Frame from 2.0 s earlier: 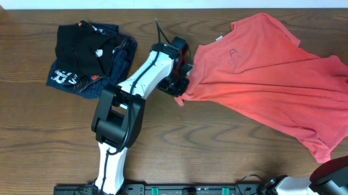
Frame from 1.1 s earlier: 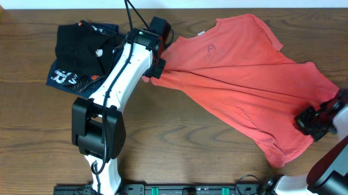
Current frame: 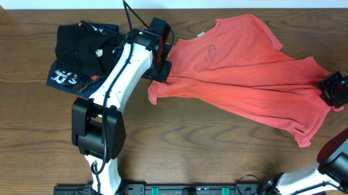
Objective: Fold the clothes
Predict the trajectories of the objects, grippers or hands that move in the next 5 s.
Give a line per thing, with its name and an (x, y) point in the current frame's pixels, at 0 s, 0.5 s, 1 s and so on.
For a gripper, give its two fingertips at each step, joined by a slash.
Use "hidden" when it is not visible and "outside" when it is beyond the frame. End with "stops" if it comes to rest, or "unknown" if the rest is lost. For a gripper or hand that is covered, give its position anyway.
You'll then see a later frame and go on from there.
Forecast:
coral red T-shirt: (249, 75) (250, 75) (251, 75) (250, 72) (250, 71) (250, 72) (251, 72) (256, 75) (261, 78) (253, 87) (243, 97)
robot's left gripper: (155, 75)/(162, 78) (168, 68)/(178, 72) (170, 83)/(179, 88) (159, 83)/(168, 88) (158, 83)/(167, 88) (158, 83)/(167, 88) (156, 85)/(166, 90) (157, 90)/(169, 95) (173, 103)/(182, 106) (145, 116)/(146, 116) (136, 126)/(137, 126)
robot's right gripper: (314, 86)/(319, 95) (295, 117)/(303, 128) (305, 133)/(308, 138) (331, 107)/(334, 114) (309, 125)/(314, 136) (309, 124)/(312, 130) (337, 128)/(337, 128) outside outside outside outside

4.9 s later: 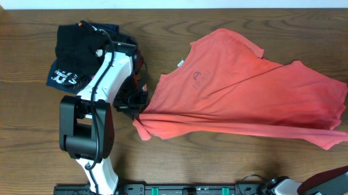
coral red T-shirt: (245, 95) (239, 102) (239, 103) (239, 104) (239, 104) (216, 98) (209, 96) (211, 90) stops
robot's left gripper: (137, 120)/(138, 120) (133, 135)/(136, 135) (131, 129)/(140, 130) (164, 75)/(168, 76) (184, 73)/(185, 73) (150, 71)/(150, 71) (144, 70)/(153, 74) (145, 59)/(157, 63) (143, 70)/(157, 74) (140, 92)/(155, 95) (144, 105)/(159, 108)
robot's right gripper: outside outside outside (330, 98)/(336, 108) (319, 109)/(324, 118) (324, 93)/(330, 101) (300, 79)/(301, 80) (294, 61)/(294, 61) (299, 47)/(303, 54) (336, 98)/(344, 109) (311, 111)/(315, 117)

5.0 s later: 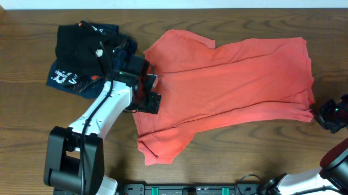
coral red T-shirt: (212, 88) (212, 88) (219, 92) (229, 98) (229, 99) (229, 99) (217, 99) stops
robot's left gripper: (144, 105)/(159, 108) (150, 106)/(164, 109) (147, 106)/(162, 109) (147, 107)/(161, 110) (144, 117)/(159, 120) (147, 116)/(159, 118) (135, 103)/(136, 103) (123, 105)/(137, 103) (127, 108)/(142, 106) (131, 138)/(146, 135) (134, 159)/(147, 156)
robot's right gripper: (311, 111)/(315, 117) (307, 119)/(307, 119) (339, 132)/(339, 132) (343, 136)/outside (335, 120)/(344, 132) (317, 120)/(324, 131) (322, 111)/(328, 121) (302, 95)/(308, 101) (306, 97)/(306, 98) (309, 81)/(313, 88) (306, 93)/(311, 101)

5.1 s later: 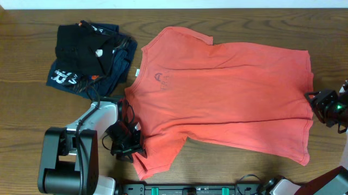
coral red T-shirt: (214, 99) (214, 99) (215, 98) (217, 96) (218, 95) (220, 94) (218, 92) (221, 81) stops
robot's left gripper: (135, 160)/(147, 157) (135, 166)/(147, 162) (139, 165)/(140, 165) (141, 125)/(142, 125) (140, 122)/(140, 122) (137, 113)/(138, 113) (132, 124)/(133, 124) (139, 88)/(139, 88) (145, 70)/(145, 70) (142, 64)/(153, 66) (135, 88)/(153, 91)
robot's right gripper: (306, 95)/(310, 103) (307, 97)/(312, 105) (307, 100)/(312, 109) (309, 134)/(316, 145) (295, 154)/(302, 166) (302, 159)/(302, 159) (324, 143)/(324, 143) (326, 111)/(326, 111) (317, 95)/(317, 95) (317, 88)/(321, 97) (302, 108)/(307, 118)

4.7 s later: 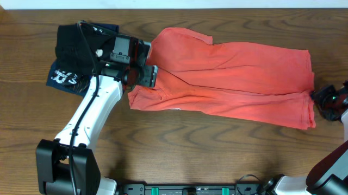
coral red T-shirt: (221, 80) (221, 80) (223, 81) (226, 82) (227, 83) stops
robot's left gripper: (138, 71)/(155, 75) (134, 102)/(152, 105) (138, 110)/(139, 110) (127, 110)/(128, 110) (131, 111)/(141, 111) (137, 112)/(147, 112) stops
robot's right gripper: (311, 92)/(317, 103) (302, 118)/(309, 129) (298, 126)/(298, 126) (310, 124)/(315, 131) (308, 134)/(314, 143) (307, 139)/(311, 144) (302, 129)/(306, 136) (309, 134)/(311, 142) (310, 127)/(313, 138) (310, 134)/(311, 136) (315, 136)/(315, 136)

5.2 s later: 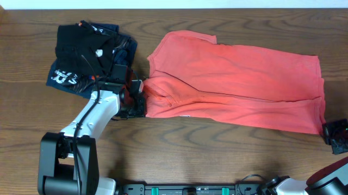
coral red T-shirt: (229, 84) (230, 84) (231, 85) (235, 87) (235, 87) (234, 88) (236, 90) (236, 91) (234, 92) (230, 93) (221, 96)
robot's left gripper: (137, 111)/(147, 111) (137, 111)/(148, 111) (138, 111)/(138, 111) (133, 107)/(139, 106) (146, 111)/(150, 111) (135, 92)/(135, 92) (130, 97)/(136, 96) (146, 109)/(157, 111) (141, 99)/(141, 99) (130, 97)/(130, 97) (120, 101)/(134, 100)
robot's right gripper: (322, 133)/(322, 133) (322, 134)/(322, 134) (328, 132)/(328, 132) (330, 139)/(330, 139) (328, 136)/(328, 136) (328, 144)/(328, 144) (329, 148)/(329, 148) (330, 148)/(330, 148) (328, 146)/(328, 146) (326, 149)/(328, 152) (318, 131)/(322, 140)

